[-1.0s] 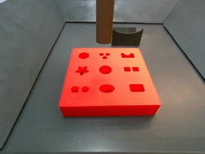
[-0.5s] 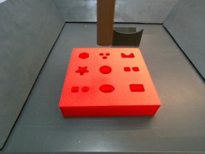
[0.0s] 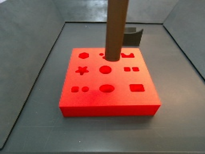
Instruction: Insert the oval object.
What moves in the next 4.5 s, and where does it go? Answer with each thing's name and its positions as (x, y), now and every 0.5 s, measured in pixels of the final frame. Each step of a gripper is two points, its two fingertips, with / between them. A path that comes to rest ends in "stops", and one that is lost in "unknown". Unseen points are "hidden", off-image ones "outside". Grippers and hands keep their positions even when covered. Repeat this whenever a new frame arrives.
brown oval peg: (116, 27) (115, 40) (113, 52) (112, 58) (110, 61) (113, 66) (112, 75) (111, 78) (112, 79) (112, 80)
gripper: outside (134, 18)/(111, 17) (127, 31)/(105, 29) (125, 38)/(104, 37) (122, 41)/(102, 39) (126, 47)/(106, 45) (124, 58)/(106, 56) (122, 63)/(105, 62) (121, 65)/(104, 64) (123, 65)/(105, 63)

